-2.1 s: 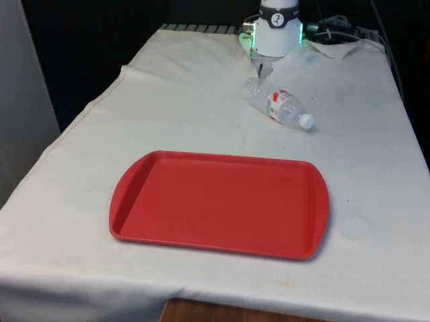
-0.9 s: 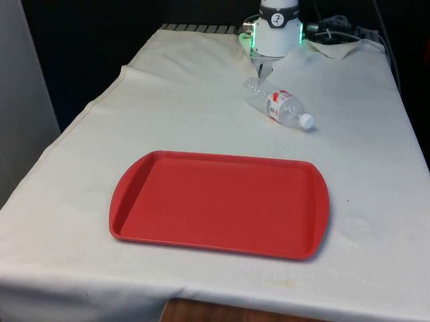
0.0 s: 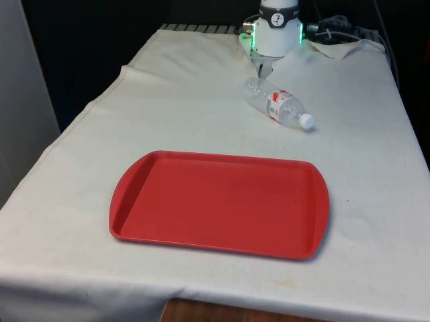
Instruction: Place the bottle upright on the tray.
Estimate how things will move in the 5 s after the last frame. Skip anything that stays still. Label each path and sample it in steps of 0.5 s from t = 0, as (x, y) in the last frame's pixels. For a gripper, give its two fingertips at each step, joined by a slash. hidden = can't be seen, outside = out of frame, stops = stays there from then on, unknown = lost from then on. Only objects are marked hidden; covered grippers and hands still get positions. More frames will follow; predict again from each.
robot gripper: outside outside outside outside outside outside (300, 45)/(340, 42) (297, 54)/(335, 50) (295, 63)/(332, 58) (296, 67)/(333, 62) (293, 71)/(330, 65)

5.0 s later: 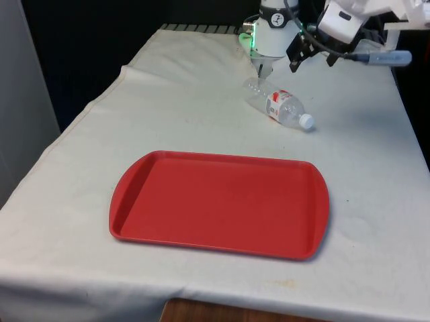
robot gripper: (293, 71)/(330, 65) (287, 77)/(323, 70) (281, 84)/(316, 77) (275, 91)/(309, 84) (272, 97)/(305, 88) (269, 100)/(301, 89) (265, 102)/(296, 89) (266, 108)/(296, 93) (266, 112)/(295, 97) (268, 111)/(290, 99) (270, 109)/(285, 100)

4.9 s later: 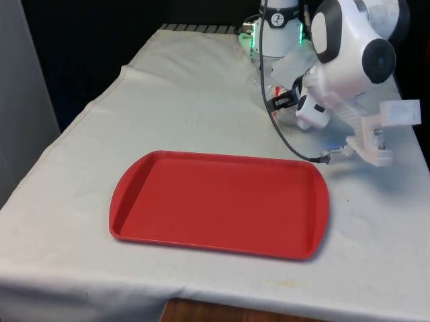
clear plastic bottle: (277, 100) (278, 95) (281, 88) (283, 84) (286, 81) (288, 79) (290, 79) (291, 81) (294, 81) (297, 77) (300, 73)
robot gripper: (270, 109)/(285, 100) (270, 104)/(285, 95) (272, 98)/(287, 89) (275, 95)/(290, 86) (279, 91)/(294, 83) (283, 89)/(298, 81) (286, 88)/(301, 80) (287, 90)/(303, 82) (289, 89)/(305, 81) (291, 85)/(308, 78) (294, 80)/(312, 74)

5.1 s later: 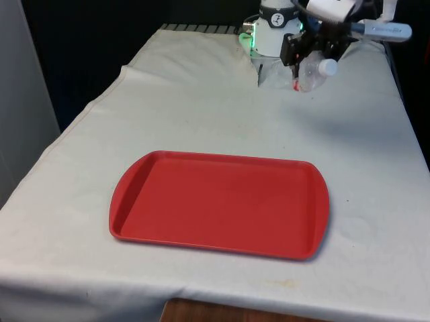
clear plastic bottle: (301, 72) (306, 74) (309, 77) (307, 77) (300, 79) (295, 83) (291, 87) (284, 88) (273, 91) (266, 96) (257, 105)
robot gripper: (295, 78)/(312, 73) (299, 81)/(316, 76) (302, 83)/(319, 79) (299, 84)/(317, 80) (291, 85)/(310, 82) (286, 88)/(305, 86) (281, 92)/(300, 91) (275, 94)/(294, 93) (263, 95)/(284, 96) (255, 98)/(276, 100) (246, 107)/(267, 109)

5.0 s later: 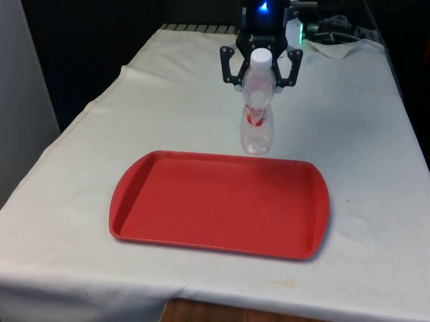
clear plastic bottle: (257, 105) (244, 119) (232, 135) (229, 145) (228, 150) (228, 151) (228, 156) (228, 158) (228, 161) (228, 163) (228, 165)
robot gripper: (246, 107)/(267, 109) (232, 120)/(253, 123) (219, 135)/(241, 138) (215, 143)/(237, 146) (214, 146)/(236, 149) (214, 148)/(236, 150) (214, 152)/(236, 154) (214, 154)/(236, 157) (214, 156)/(236, 159) (214, 158)/(236, 161) (214, 160)/(236, 162)

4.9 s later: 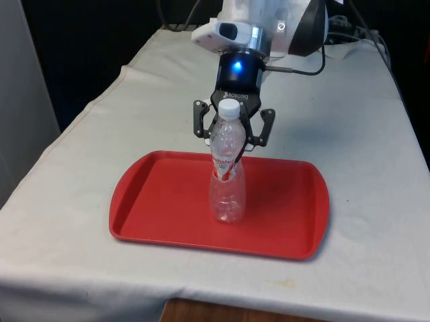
robot gripper: (214, 160)/(236, 162) (214, 160)/(236, 163) (201, 155)/(254, 163) (201, 154)/(257, 162) (203, 148)/(258, 156) (203, 134)/(260, 141) (204, 121)/(261, 127) (206, 112)/(263, 118) (208, 109)/(265, 115) (209, 105)/(265, 110) (208, 91)/(265, 95)

